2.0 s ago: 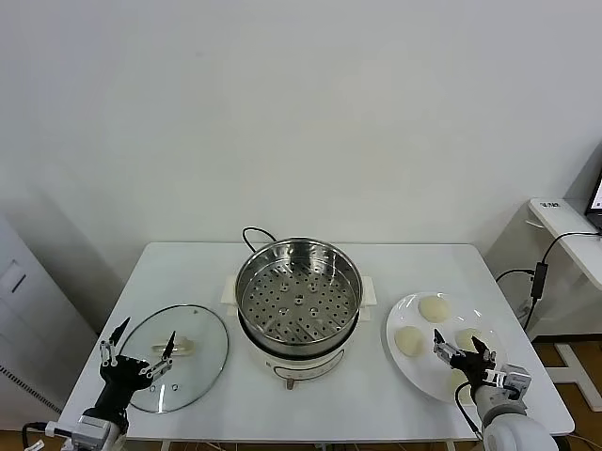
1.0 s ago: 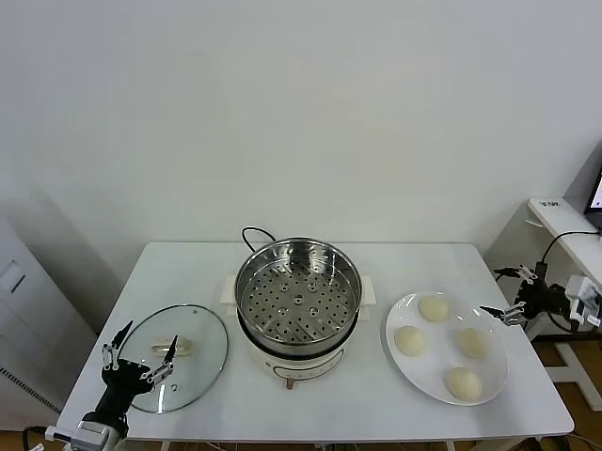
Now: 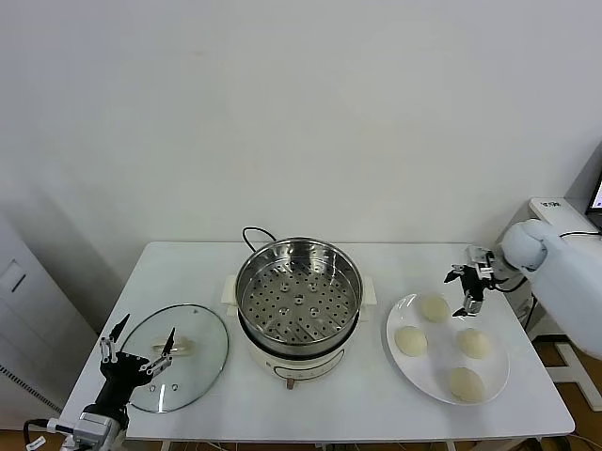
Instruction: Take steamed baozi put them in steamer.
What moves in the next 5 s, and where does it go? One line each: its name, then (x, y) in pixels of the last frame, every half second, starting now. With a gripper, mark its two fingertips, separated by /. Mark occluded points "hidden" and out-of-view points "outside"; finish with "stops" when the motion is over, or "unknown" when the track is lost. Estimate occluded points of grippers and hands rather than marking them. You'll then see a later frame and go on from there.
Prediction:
white baozi: (434, 308) (434, 308) (434, 308) (401, 254) (342, 242) (306, 264) (298, 276) stops
robot's left gripper: (130, 321)/(172, 333) (129, 322)/(172, 335) (129, 323)/(172, 335) (120, 321)/(164, 333) (110, 318)/(156, 328) (106, 317)/(152, 327) (104, 318)/(150, 328) (100, 315)/(147, 324) (109, 312)/(156, 322) (112, 317)/(159, 327) (111, 319)/(158, 329)
robot's right gripper: (441, 286)/(447, 317) (432, 293)/(439, 323) (435, 296)/(439, 310) (393, 237)/(399, 249) (314, 240)/(326, 250) (298, 271)/(313, 275) (282, 272)/(313, 279) (329, 218)/(352, 245) (405, 262)/(416, 293) (416, 312)/(426, 345) (409, 322)/(418, 354)

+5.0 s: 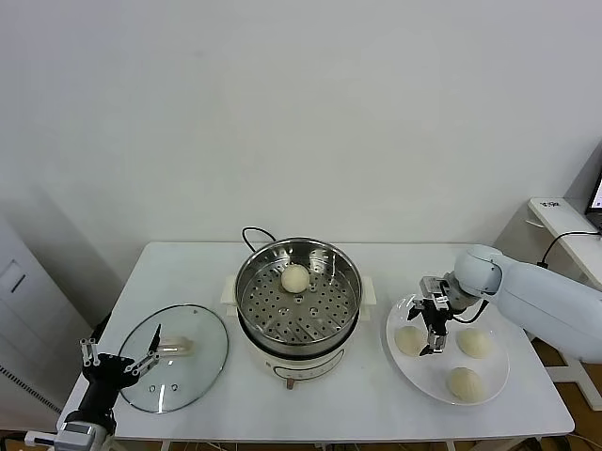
white baozi: (410, 340) (410, 337) (407, 310) (358, 246) (280, 285) (268, 295) (262, 300) stops
white baozi: (465, 383) (465, 383) (465, 383) (465, 383) (465, 383) (465, 383) (465, 383) (465, 383) (465, 383) (465, 383) (445, 339)
robot's left gripper: (111, 319)/(158, 329) (111, 320)/(157, 329) (104, 313)/(151, 323) (103, 309)/(151, 319) (102, 310)/(150, 320) (102, 309)/(150, 319) (104, 306)/(152, 316) (111, 302)/(158, 313) (113, 306)/(160, 317) stops
robot's right gripper: (409, 322)/(418, 354) (410, 331)/(415, 351) (404, 287)/(407, 302) (340, 252)/(343, 270) (276, 284)/(277, 302) (266, 287)/(266, 314) (291, 254)/(293, 287) (400, 244)/(409, 277) (442, 322)/(458, 357) (454, 357)/(474, 393) (461, 371)/(475, 397)

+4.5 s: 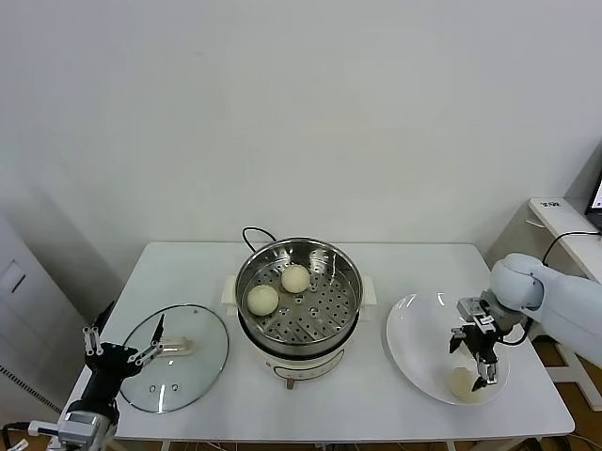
white baozi: (465, 383) (445, 339) (424, 295) (397, 267) (339, 298) (303, 323) (301, 327) stops
white baozi: (473, 343) (473, 343) (473, 343) (473, 343) (473, 343) (473, 343) (473, 343) (473, 343) (473, 343) (473, 343) (464, 326)
robot's left gripper: (114, 308)/(161, 319) (114, 309)/(161, 320) (112, 306)/(159, 317) (106, 305)/(154, 315) (100, 306)/(150, 315) (101, 305)/(150, 314) (103, 304)/(152, 314) (107, 299)/(156, 310) (111, 303)/(158, 315) (111, 307)/(159, 319) (110, 309)/(158, 321)
robot's right gripper: (454, 357)/(474, 393) (461, 371)/(475, 397) (452, 340)/(461, 357) (382, 236)/(393, 251) (307, 289)/(326, 296) (295, 324)/(317, 325) (288, 291)/(326, 300) (390, 231)/(410, 261) (452, 292)/(468, 324) (470, 325)/(486, 358) (470, 334)/(480, 356)

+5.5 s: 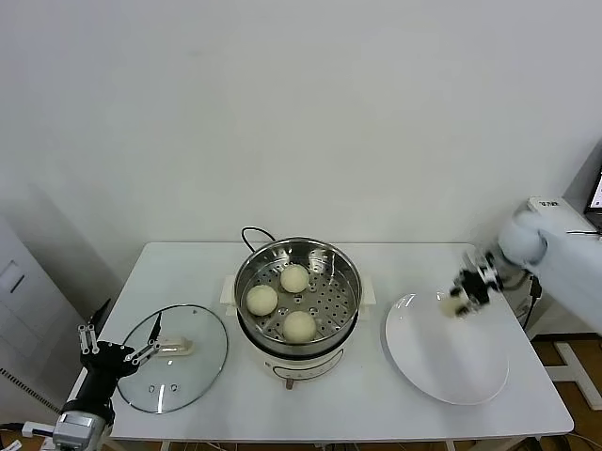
white baozi: (453, 304) (412, 300) (371, 296) (329, 292) (330, 294) stops
robot's left gripper: (110, 305)/(158, 318) (105, 304)/(154, 316) (105, 304)/(154, 314) (102, 306)/(151, 315) (105, 303)/(154, 313) (108, 298)/(157, 309) (114, 299)/(161, 311) (113, 304)/(160, 317) (129, 321)/(162, 344) (150, 339)/(166, 363) (156, 325)/(167, 348)
robot's right gripper: (446, 293)/(451, 307) (358, 237)/(362, 250) (331, 274)/(334, 288) (332, 285)/(335, 303) (333, 267)/(336, 299) (327, 193)/(312, 222) (415, 195)/(384, 201) (467, 281)/(433, 278) (495, 323)/(456, 317) (498, 341)/(457, 336) (502, 345)/(461, 340)

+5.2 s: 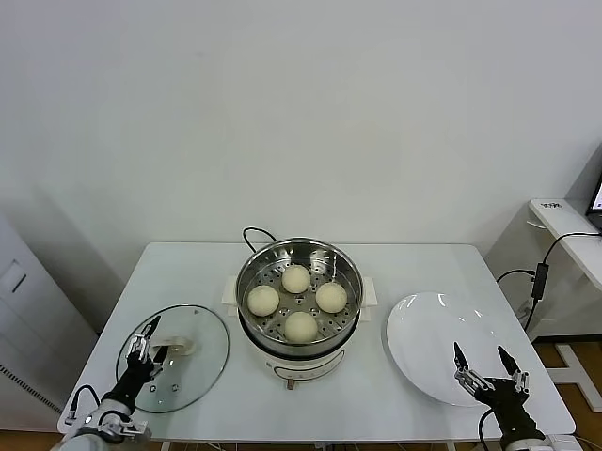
glass lid with cream handle: (173, 358) (160, 340) (146, 321) (147, 305) (203, 299) (259, 294) (296, 291) stops
robot's left gripper: (158, 321)/(168, 344) (164, 322)/(170, 334) (150, 314)/(151, 316) (124, 271)/(125, 272) (191, 255)/(192, 257) (250, 254)/(250, 256) (292, 261)/(293, 263) (294, 262)/(294, 264) (293, 263)/(294, 268) (281, 258)/(291, 281) (230, 236)/(264, 262)
robot's right gripper: (504, 346)/(462, 340) (505, 347)/(463, 341) (502, 343)/(460, 338) (494, 339)/(453, 336) (500, 338)/(459, 337) (507, 341)/(466, 341) (514, 349)/(472, 348) (515, 352)/(473, 351) (515, 351)/(473, 350) (508, 343)/(467, 343) (483, 315)/(445, 315)

